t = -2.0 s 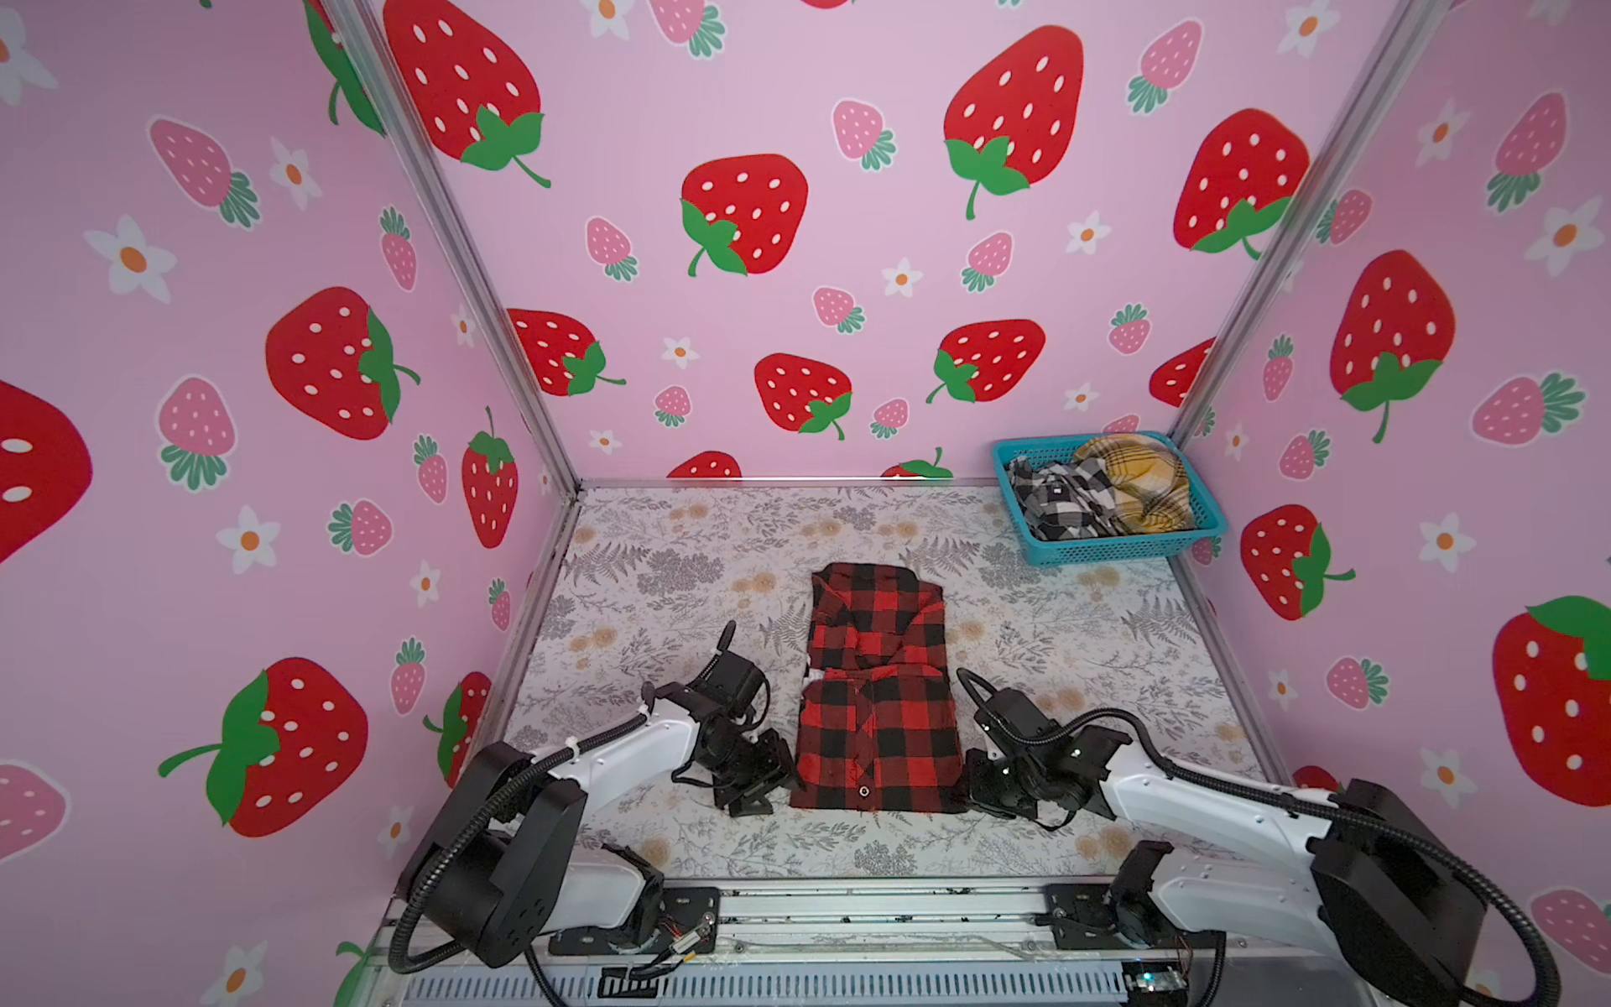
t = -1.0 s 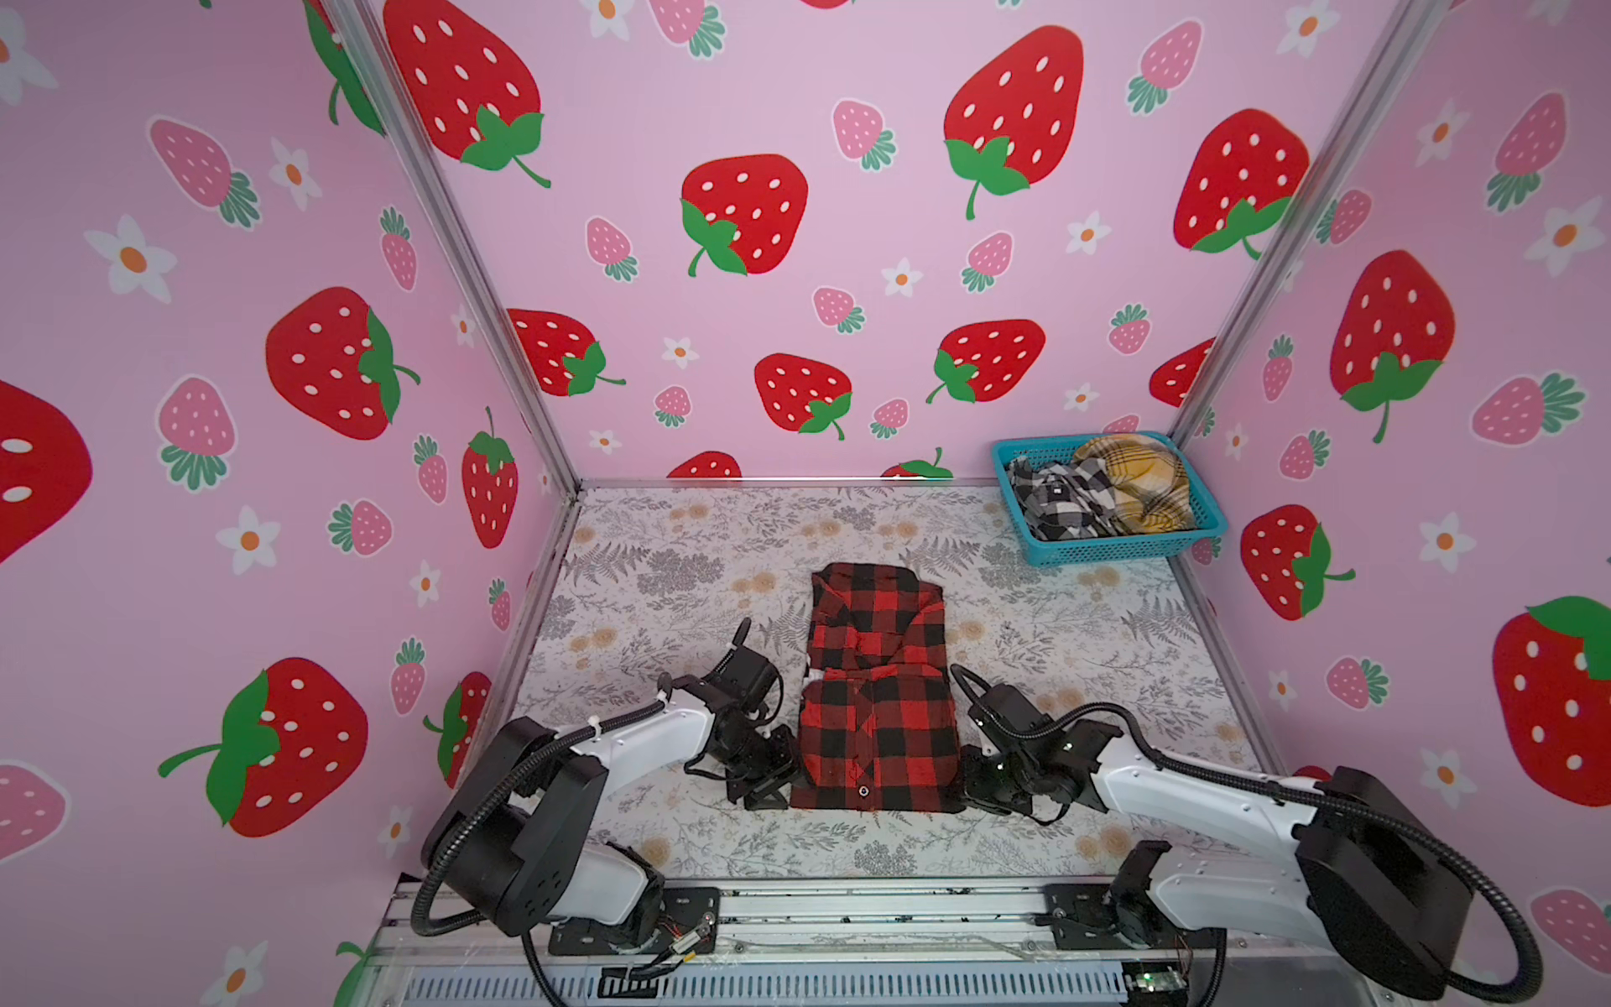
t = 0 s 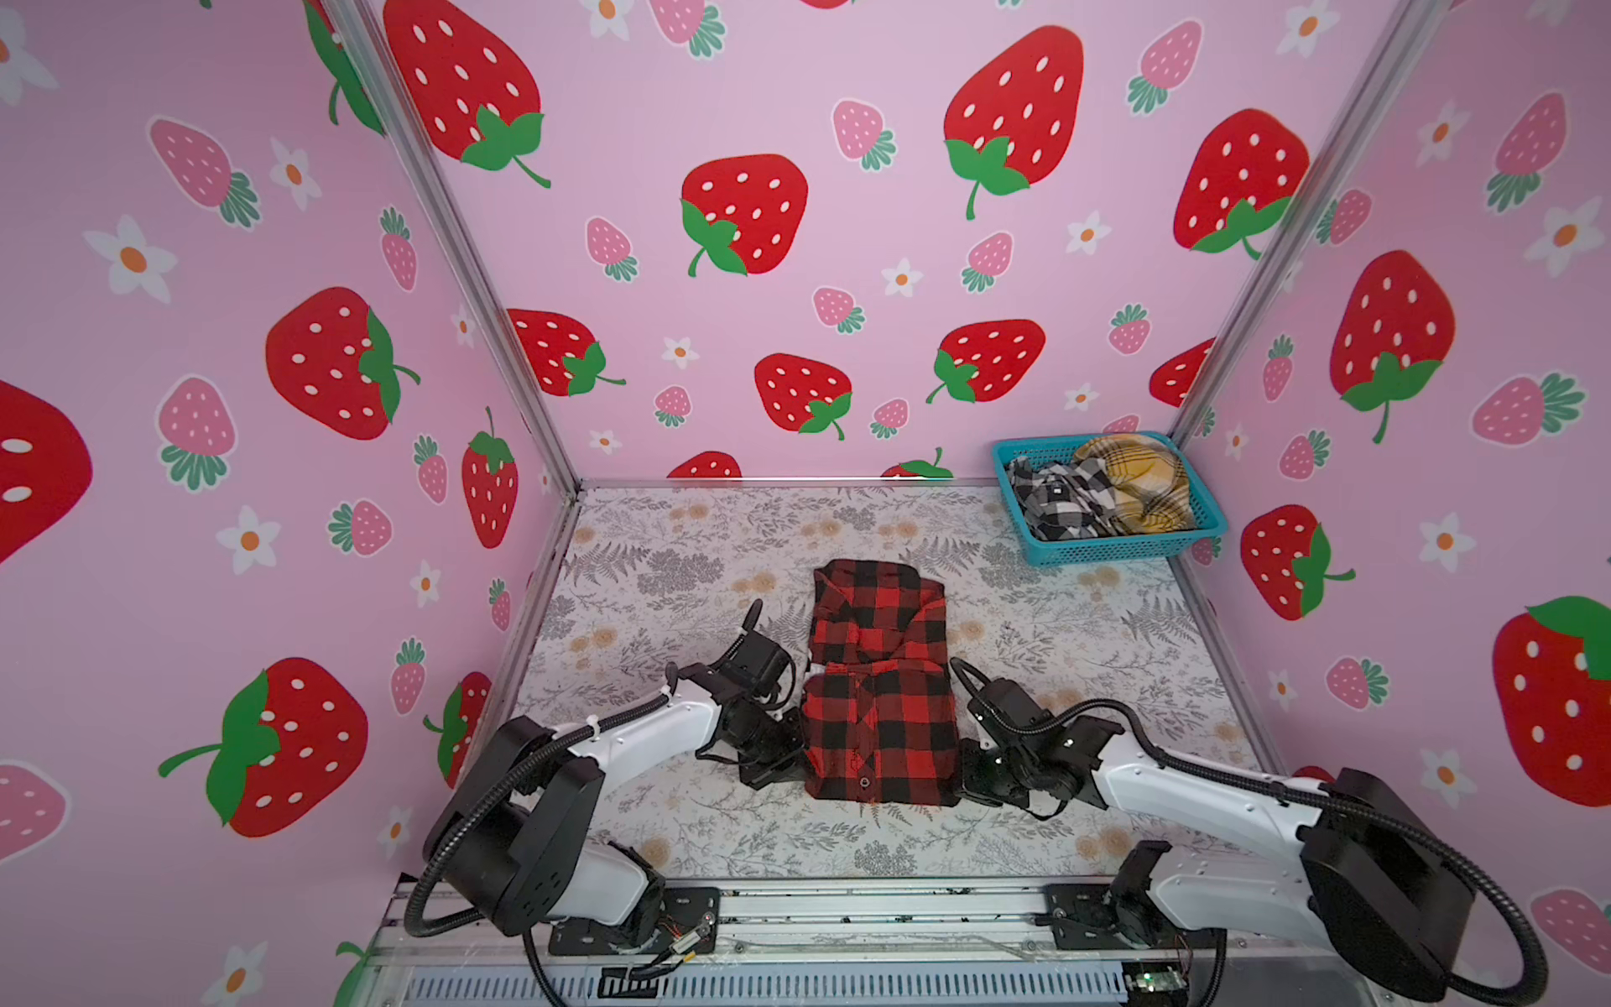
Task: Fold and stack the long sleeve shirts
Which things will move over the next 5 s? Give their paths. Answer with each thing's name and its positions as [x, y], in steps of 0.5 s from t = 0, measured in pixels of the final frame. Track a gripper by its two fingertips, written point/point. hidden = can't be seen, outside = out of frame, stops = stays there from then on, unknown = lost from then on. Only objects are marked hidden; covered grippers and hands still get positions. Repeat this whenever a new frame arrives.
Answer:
red and black plaid shirt: [881, 685] [878, 682] [871, 702] [857, 709] [852, 721] [847, 735] [846, 742] [846, 740] [848, 736] [841, 750] [843, 670]
robot's left gripper: [813, 773]/[813, 773] [807, 768]/[808, 768] [800, 792]/[800, 792] [787, 801]/[787, 801] [776, 824]/[776, 824] [772, 838]/[772, 838] [768, 853]/[768, 853] [768, 847]/[768, 847] [772, 835]/[772, 835] [760, 851]/[760, 851] [772, 661]/[779, 656]
robot's right gripper: [949, 786]/[950, 787] [947, 769]/[948, 770] [939, 777]/[941, 777] [929, 769]/[930, 770] [929, 787]/[931, 787] [930, 794]/[931, 794] [932, 809]/[933, 810] [933, 809]/[934, 810] [936, 804]/[938, 805] [931, 826]/[932, 827] [907, 620]/[916, 626]

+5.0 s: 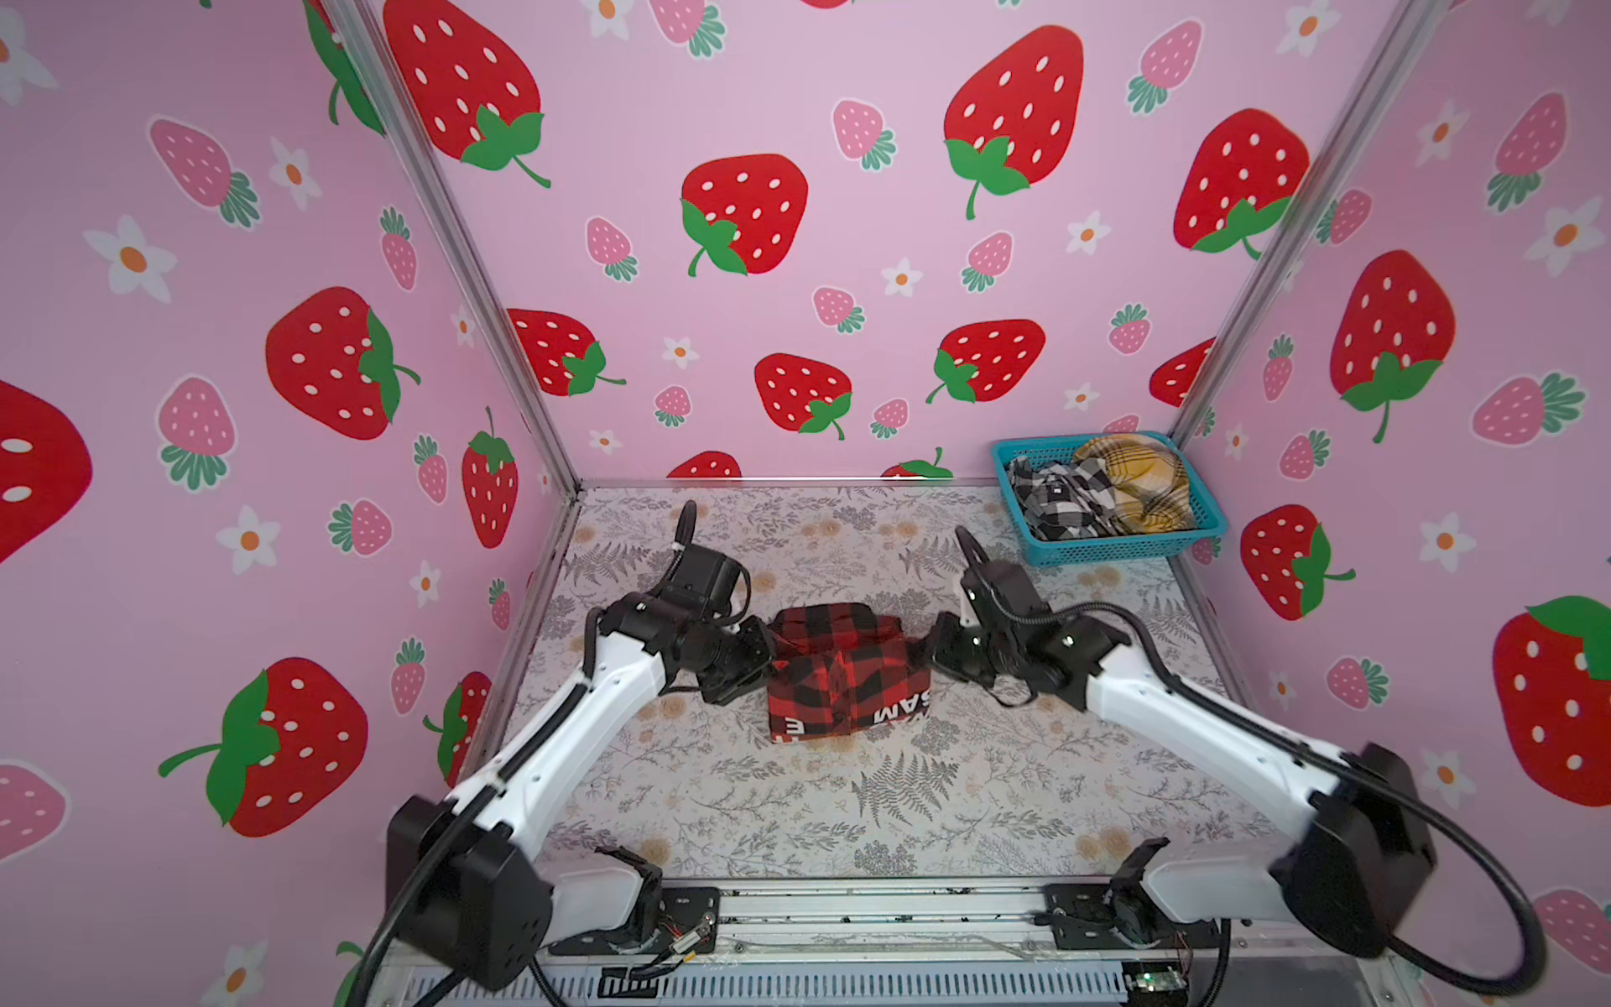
robot's left gripper: [774, 672]/[777, 670] [736, 572]/[761, 554] [760, 659]/[785, 645] [770, 673]/[785, 666] [743, 638]/[773, 620] [776, 633]/[776, 632] [760, 638]/[760, 638] [737, 619]/[759, 605] [784, 676]/[786, 675] [779, 691]/[779, 691] [780, 662]/[793, 658]
robot's right gripper: [913, 643]/[919, 646] [885, 556]/[914, 569] [895, 630]/[919, 636] [904, 687]/[915, 690] [904, 627]/[932, 635] [899, 613]/[902, 613] [884, 610]/[885, 610] [884, 585]/[906, 589] [877, 667]/[885, 668] [874, 694]/[880, 695] [874, 693]/[882, 694]

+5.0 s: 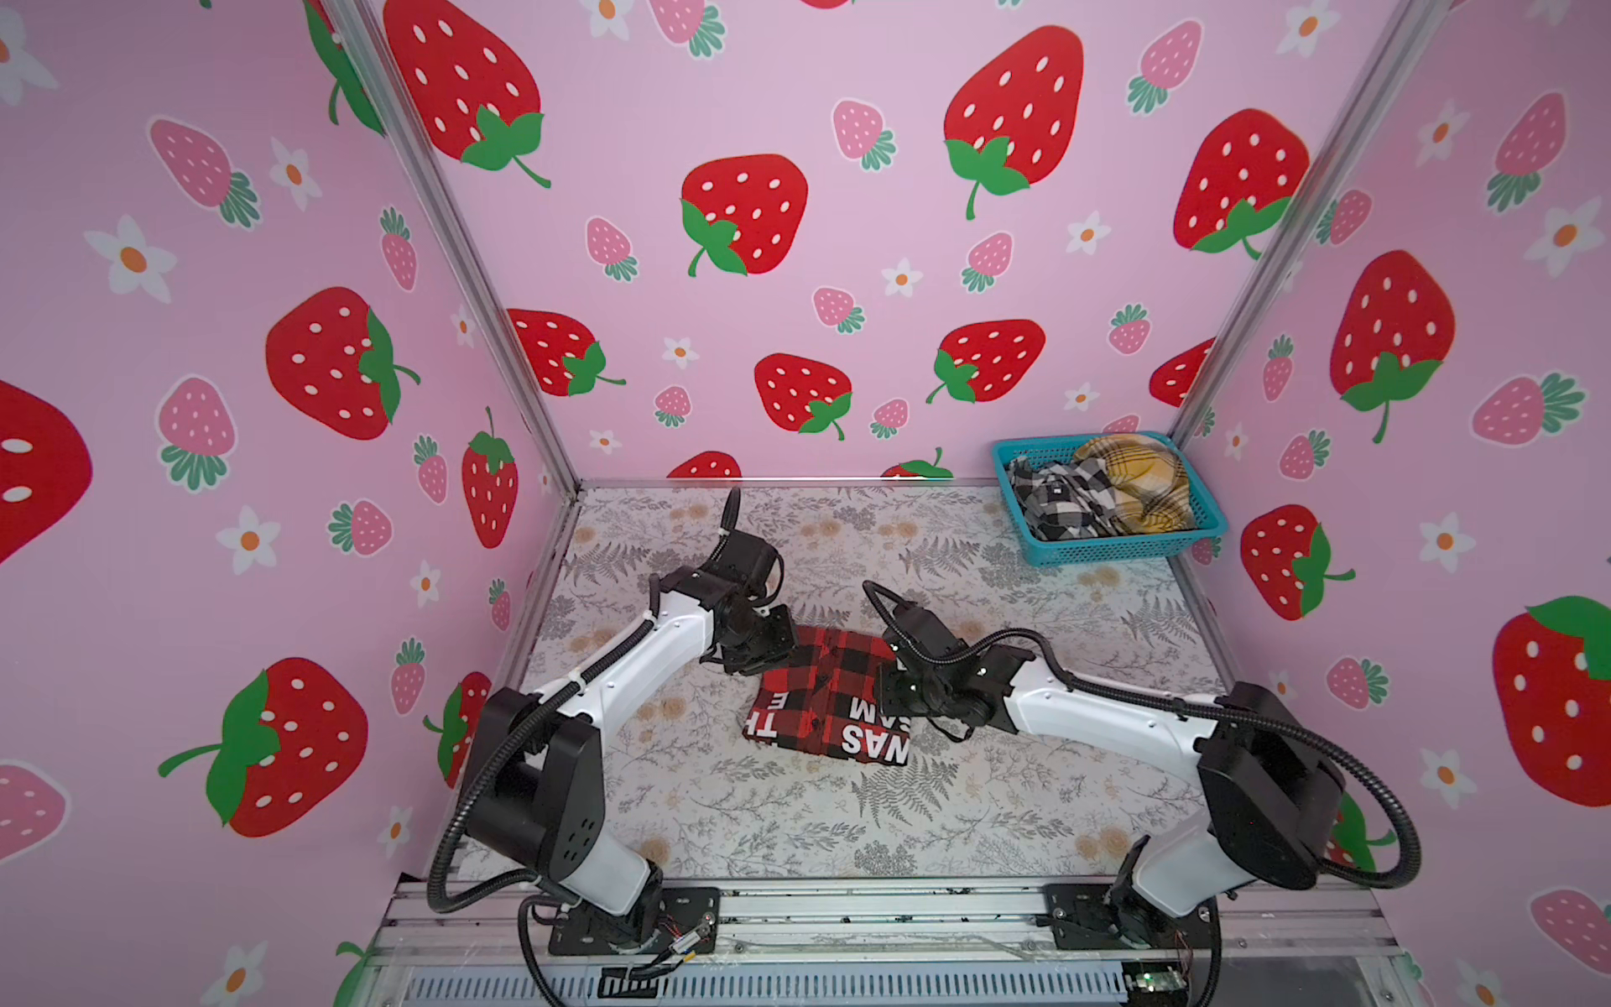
robot's left gripper: [784, 662]/[796, 657] [797, 724]/[799, 723] [789, 728]/[791, 727] [790, 634]/[796, 630] [785, 654]/[788, 651] [766, 655]/[779, 646] [769, 745]/[776, 740] [761, 757]/[762, 755] [773, 683]/[780, 678] [812, 674]/[816, 671] [818, 642]/[824, 637]
robot's right gripper: [871, 693]/[879, 694] [821, 727]/[829, 727] [846, 732]/[854, 733] [891, 638]/[900, 641] [891, 652]/[898, 655] [889, 633]/[903, 637] [876, 719]/[889, 719] [879, 736]/[888, 737] [858, 684]/[868, 685] [846, 682]/[853, 683] [844, 651]/[851, 652]

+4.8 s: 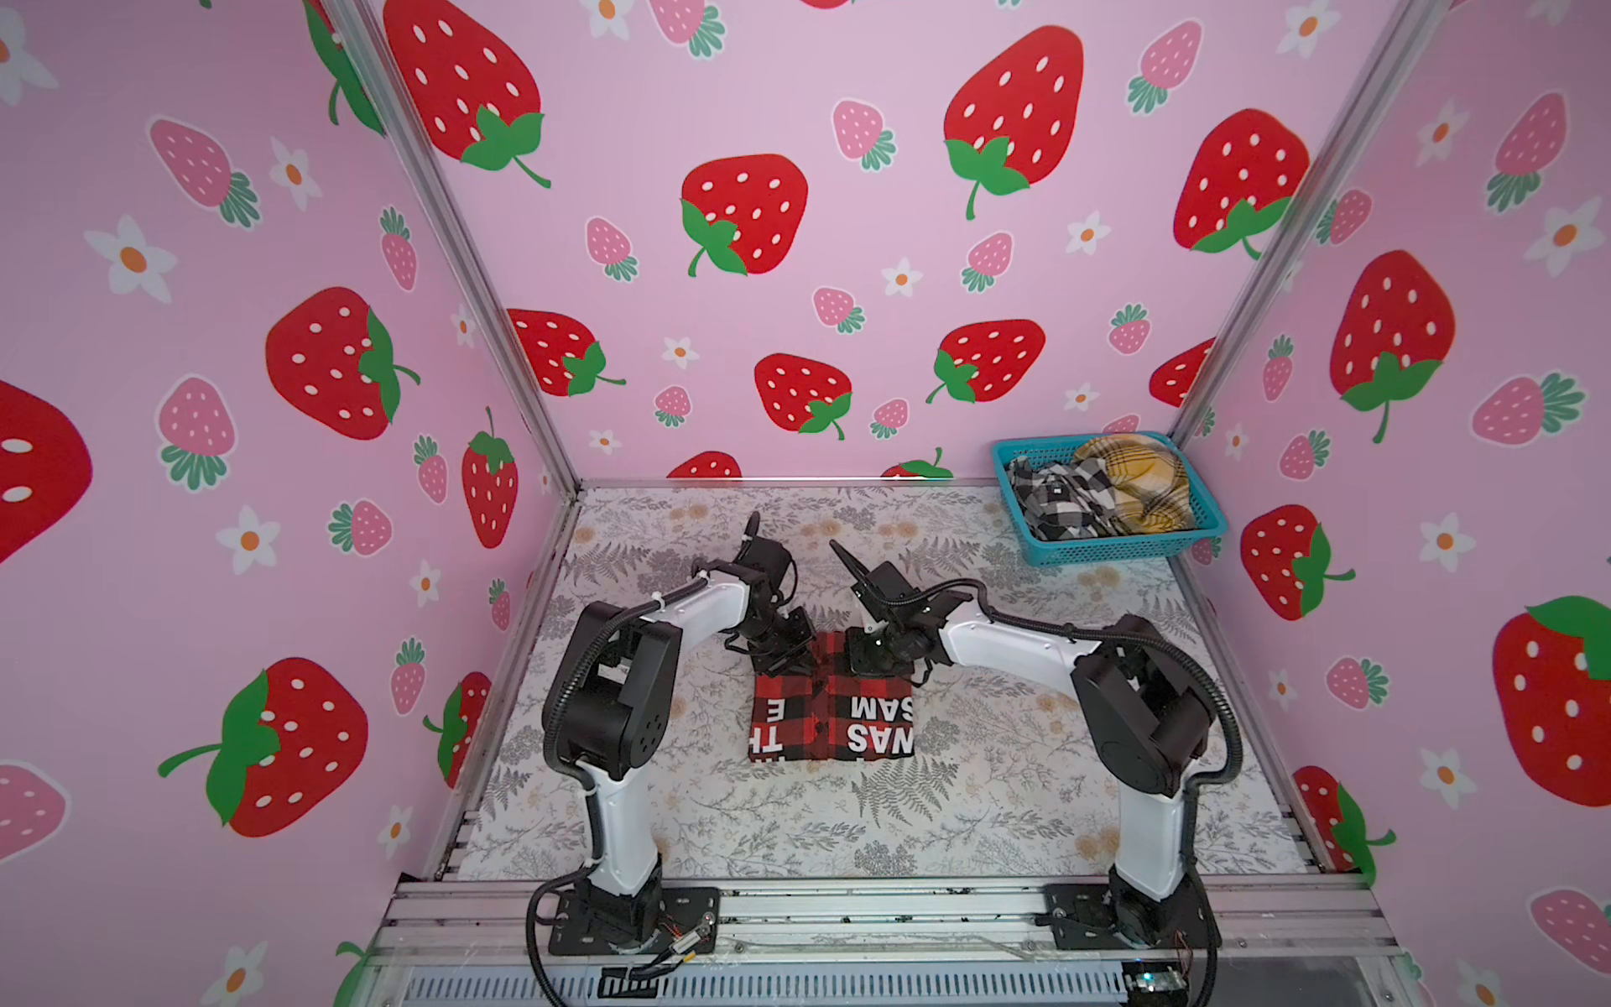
robot's left gripper: [811, 668]/[817, 664] [822, 650]/[827, 646] [813, 645]/[824, 638] [821, 700]/[831, 694] [816, 719]/[825, 714] [811, 691]/[830, 682] [729, 661]/[752, 644] [718, 702]/[738, 677] [733, 727]/[752, 703] [746, 713]/[763, 685] [760, 706]/[777, 678]
robot's right gripper: [846, 664]/[853, 665] [844, 646]/[851, 647] [841, 644]/[848, 645] [879, 628]/[887, 629] [897, 686]/[904, 688] [901, 678]/[908, 680] [902, 664]/[909, 666] [887, 689]/[894, 691] stops

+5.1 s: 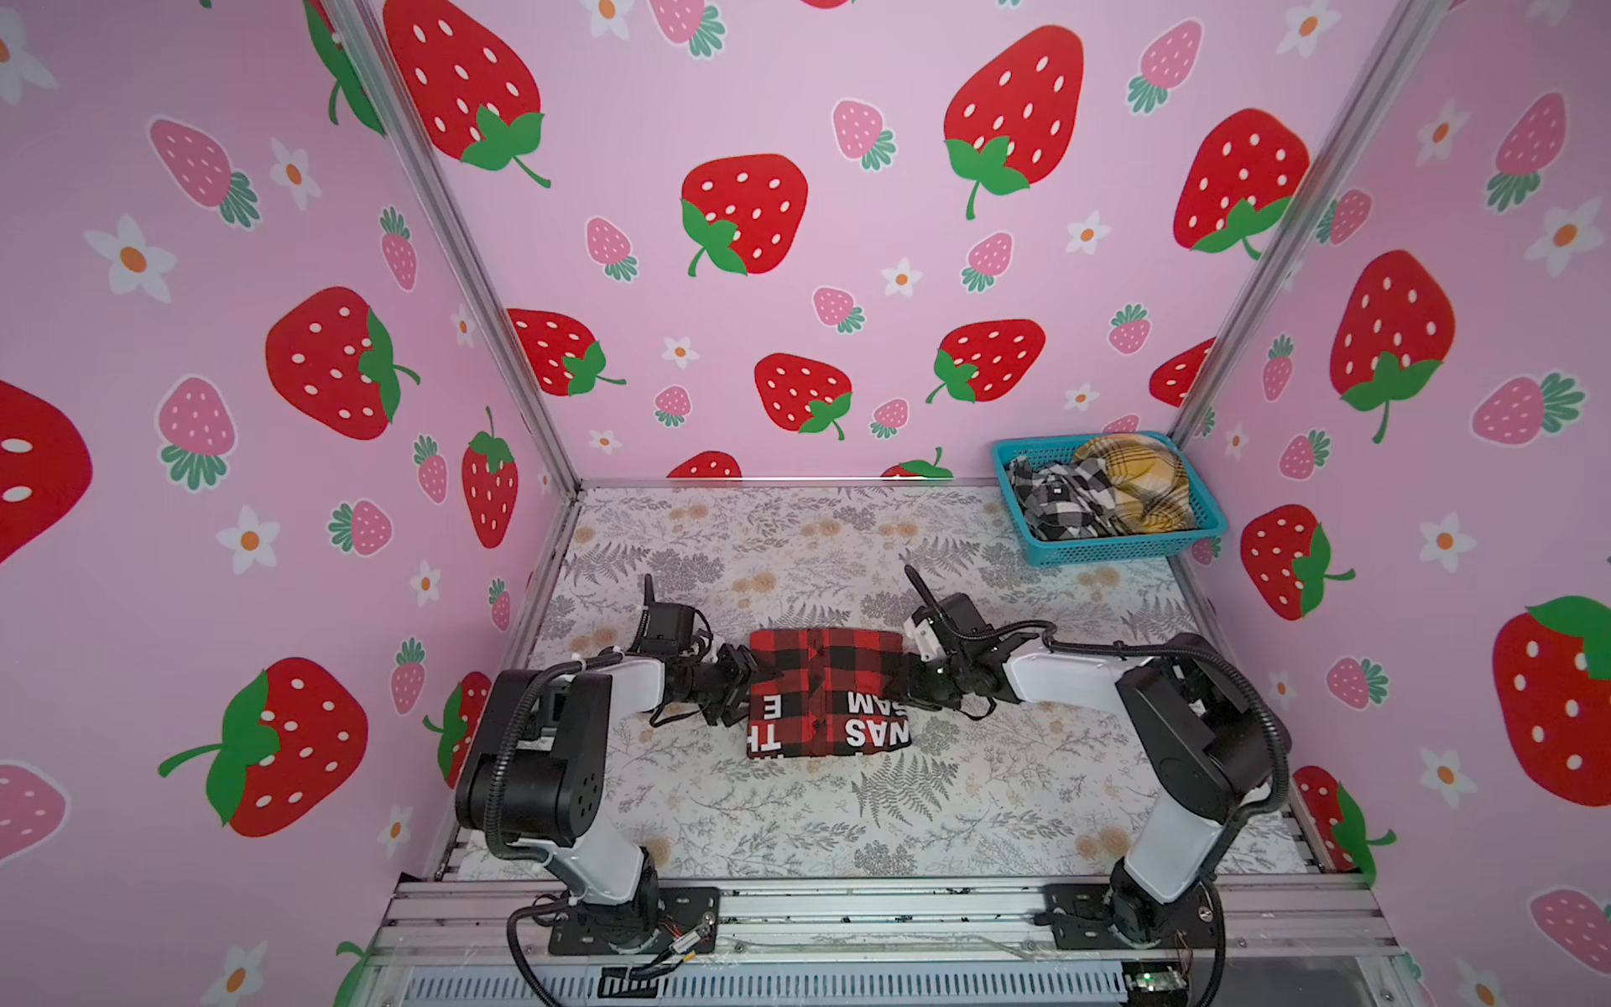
red and black plaid shirt: [828, 692] [823, 685] [780, 652] [717, 649] [743, 661] [798, 662] [798, 662] [808, 657] [837, 690] stops
robot's left gripper: [763, 705]/[779, 678] [778, 694]/[783, 686] [769, 662]/[771, 659] [657, 574]/[661, 573] [767, 641]/[775, 645] [855, 666]/[887, 670] [743, 663]/[754, 657] [759, 658]/[766, 654] [757, 680]/[784, 666] [799, 739]/[804, 736] [783, 750]/[790, 746]
robot's right gripper: [884, 695]/[892, 698] [877, 689]/[884, 692] [889, 681]/[898, 683] [916, 687]/[924, 689] [968, 715]/[976, 719] [981, 710]/[1003, 719] [871, 653]/[896, 656] [867, 663]/[871, 664] [908, 697]/[933, 701] [886, 714]/[893, 714] [889, 735]/[895, 735]

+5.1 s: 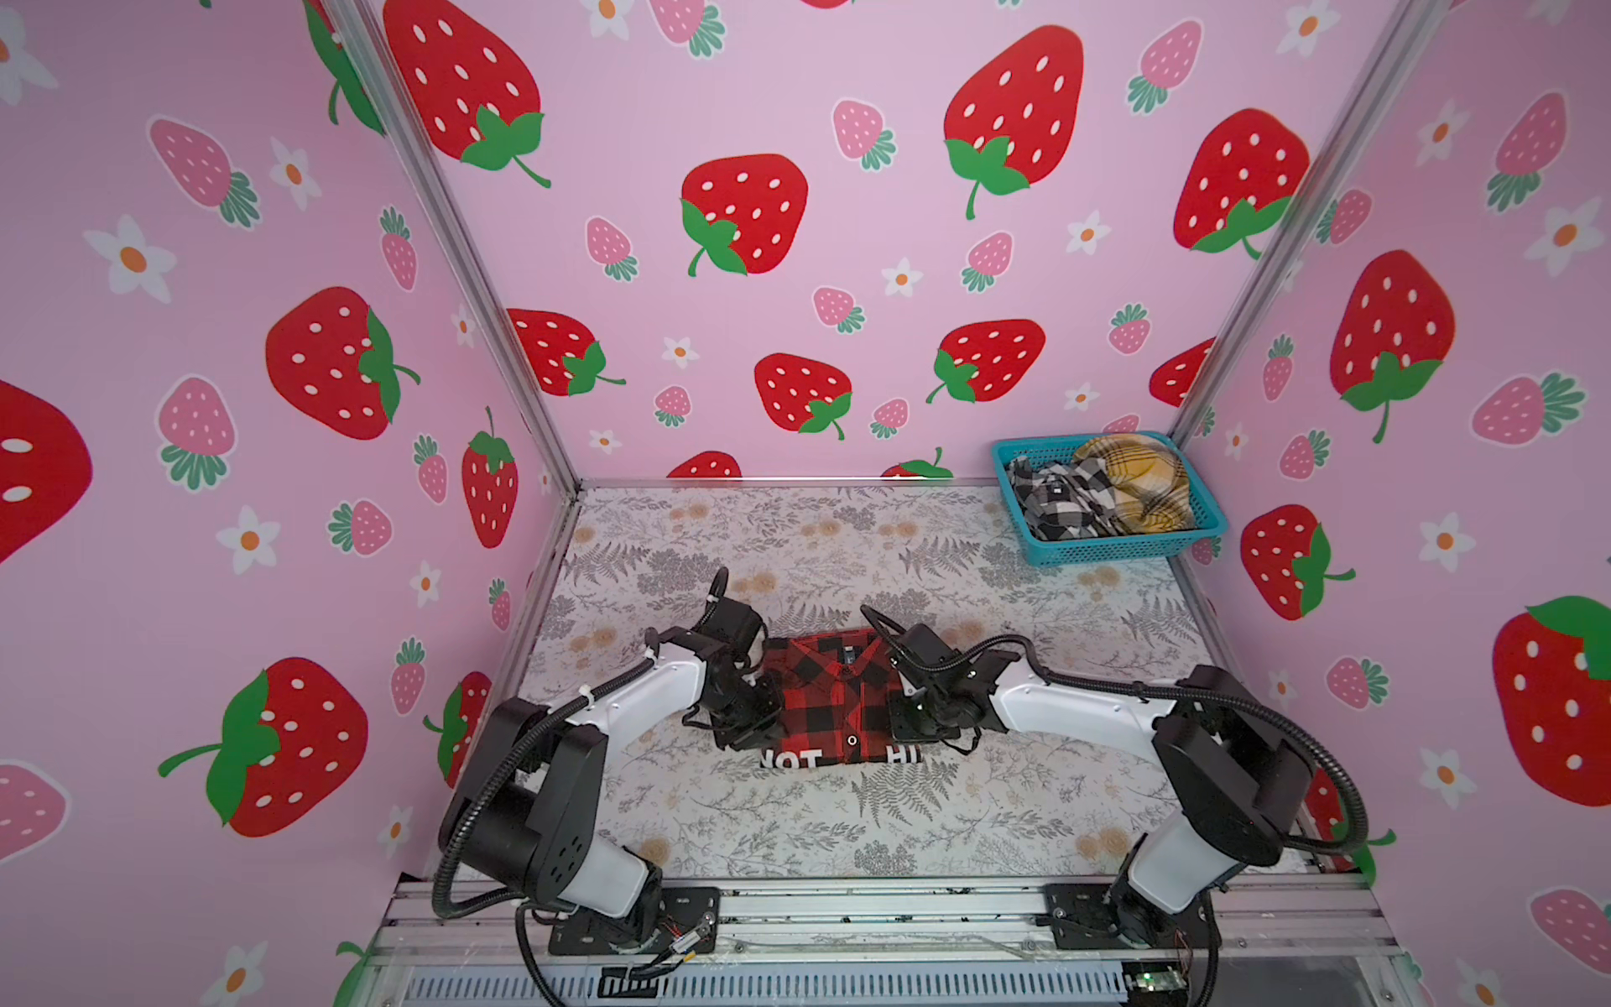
robot's left gripper: [776, 736]/[786, 730] [778, 679]/[780, 678] [769, 669]/[770, 668] [763, 645]/[772, 635] [778, 718]/[786, 712] [773, 742]/[780, 738] [735, 698]/[761, 684] [720, 694]/[745, 670] [735, 708]/[757, 683] [748, 704]/[766, 685] [757, 702]/[775, 683]
robot's right gripper: [887, 728]/[894, 729] [887, 667]/[893, 668] [881, 654]/[886, 656] [890, 659]/[904, 662] [885, 711]/[899, 712] [887, 724]/[900, 726] [893, 679]/[909, 682] [932, 681]/[949, 687] [923, 680]/[941, 686] stops

